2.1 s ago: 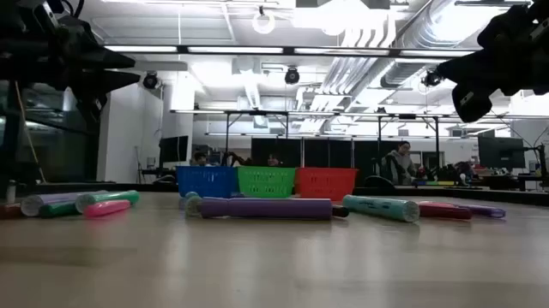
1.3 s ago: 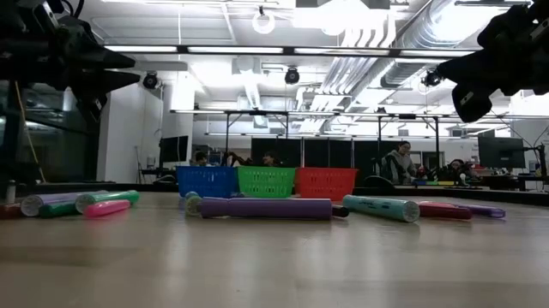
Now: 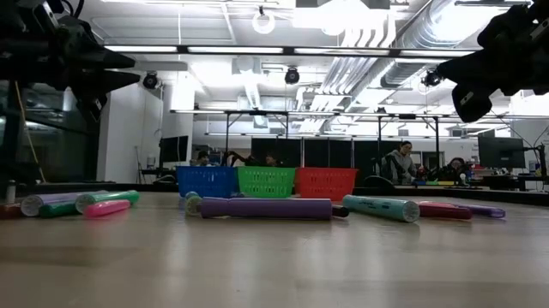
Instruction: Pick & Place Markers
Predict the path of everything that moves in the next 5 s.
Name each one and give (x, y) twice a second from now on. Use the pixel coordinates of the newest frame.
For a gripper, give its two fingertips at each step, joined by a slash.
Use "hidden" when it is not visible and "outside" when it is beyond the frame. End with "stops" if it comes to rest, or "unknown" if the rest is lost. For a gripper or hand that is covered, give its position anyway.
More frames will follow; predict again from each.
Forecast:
robot's right gripper: (439, 72)/(439, 72) (439, 72)/(439, 72) (439, 72)/(439, 72) (439, 72)/(439, 72) (436, 71)/(436, 71) (417, 50)/(417, 50) (387, 87)/(387, 87) (380, 139)/(381, 139) (387, 163)/(387, 163) (404, 157)/(405, 158) (414, 178)/(417, 175)

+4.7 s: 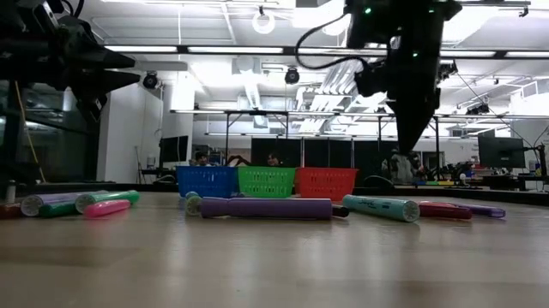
orange highlighter: hidden hidden hidden hidden hidden hidden hidden hidden hidden (377, 169) (361, 160)
robot's right gripper: (406, 156)/(408, 156) (414, 188)/(419, 185) (405, 191)/(411, 189) (402, 191)/(408, 190) (400, 204)/(406, 201) (399, 221)/(404, 217) (399, 221)/(401, 218) (399, 221)/(400, 220) (398, 217)/(399, 216) (386, 186)/(387, 186) (344, 153)/(346, 155)

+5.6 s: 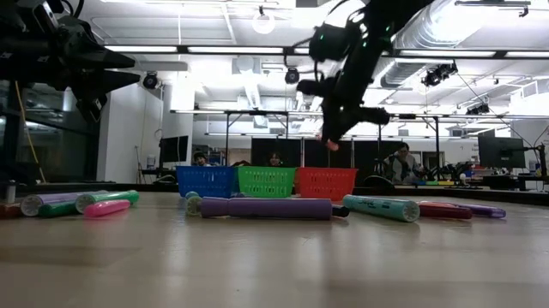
robot's right gripper: (323, 146)/(327, 147) (318, 175)/(323, 176) (316, 177)/(322, 178) (306, 159)/(311, 161) (305, 146)/(310, 148) (348, 116)/(350, 118) (408, 109)/(408, 110) (495, 141)/(491, 143) outside (515, 192)/(519, 192) (492, 204)/(496, 203)

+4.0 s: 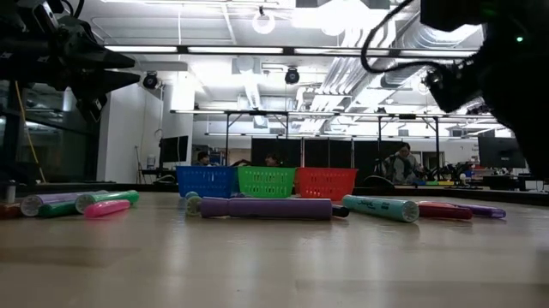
purple highlighter: (467, 210) (467, 210) (467, 210) (467, 210) (467, 210) (467, 210) (467, 210) (466, 209) (465, 207) (458, 195) (419, 167)
robot's right gripper: outside (515, 192)/(519, 192) (492, 204)/(496, 203) (486, 219)/(491, 217) (473, 221)/(478, 218) (474, 233)/(477, 227) (475, 232)/(477, 229) (479, 232)/(480, 231) (479, 218)/(480, 218) (478, 203)/(479, 203) (430, 174)/(432, 175)

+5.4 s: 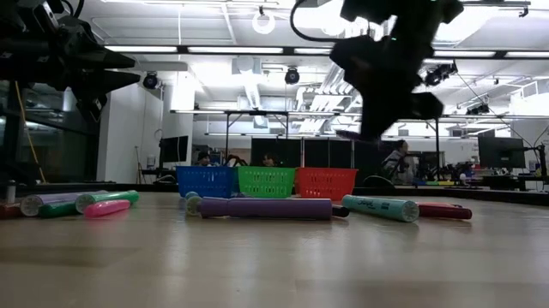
purple highlighter: (358, 137) (321, 132) (319, 158) hidden hidden hidden hidden hidden hidden hidden hidden
robot's right gripper: (361, 142)/(364, 144) (316, 130)/(319, 131) (320, 167)/(323, 168) (322, 175)/(326, 176) (318, 173)/(325, 176) (304, 155)/(320, 161) (310, 116)/(324, 124) (322, 102)/(334, 112) (368, 128)/(381, 132) (375, 171)/(387, 172) (376, 200)/(386, 197)

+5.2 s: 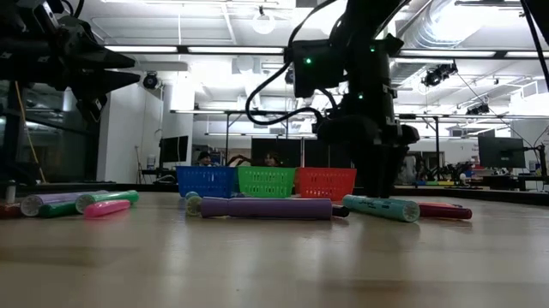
blue pen: hidden hidden hidden hidden hidden hidden hidden (313, 139) (269, 160) hidden hidden
robot's right gripper: (377, 202)/(386, 199) (373, 202)/(382, 200) (376, 218)/(383, 215) (378, 219)/(382, 217) (381, 219)/(382, 218) (382, 205)/(382, 205) (360, 175)/(361, 175) (299, 138)/(300, 139) (269, 132)/(269, 132) (273, 134)/(273, 134) (273, 134)/(274, 135)

